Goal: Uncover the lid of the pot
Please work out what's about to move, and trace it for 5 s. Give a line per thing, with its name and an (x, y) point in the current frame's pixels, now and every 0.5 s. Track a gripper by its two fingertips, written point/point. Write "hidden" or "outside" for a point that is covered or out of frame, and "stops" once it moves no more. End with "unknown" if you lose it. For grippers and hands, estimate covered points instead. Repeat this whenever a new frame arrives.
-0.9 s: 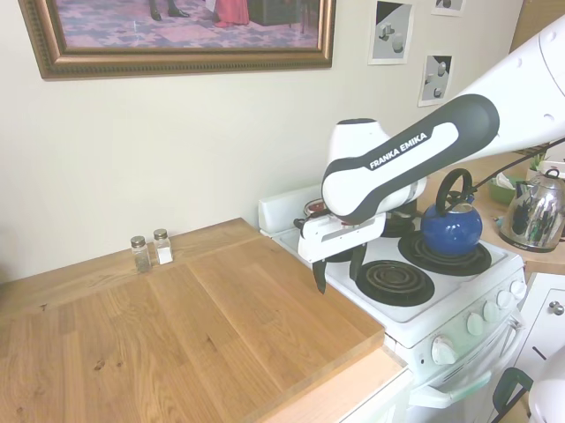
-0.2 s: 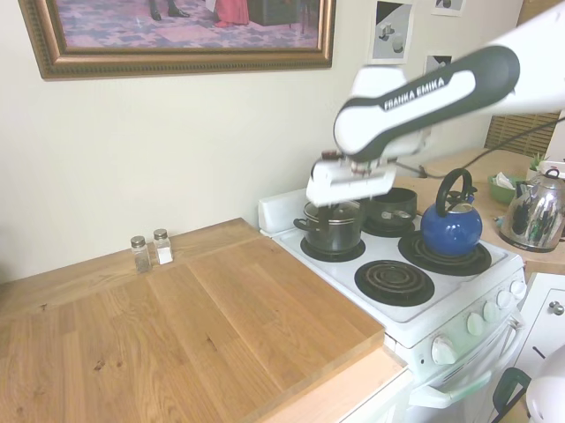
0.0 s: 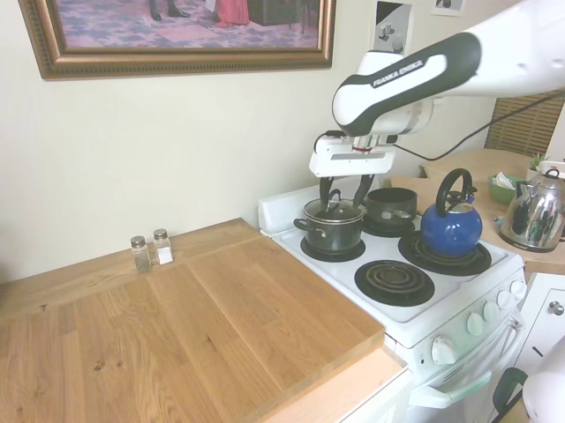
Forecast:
glass pot lid: (335, 210) (335, 210) (335, 210) (334, 209) (333, 208) (326, 206) (309, 206) (280, 226) (258, 252) (256, 263) (260, 265)
robot gripper: (324, 210)/(356, 207) (323, 207)/(350, 205) (323, 203)/(344, 203) (324, 202)/(338, 202) (328, 206)/(334, 206) (324, 205)/(328, 205) (304, 200)/(308, 198) (272, 219)/(277, 217) (251, 246)/(257, 244) (253, 257)/(259, 255) (260, 260)/(266, 257)

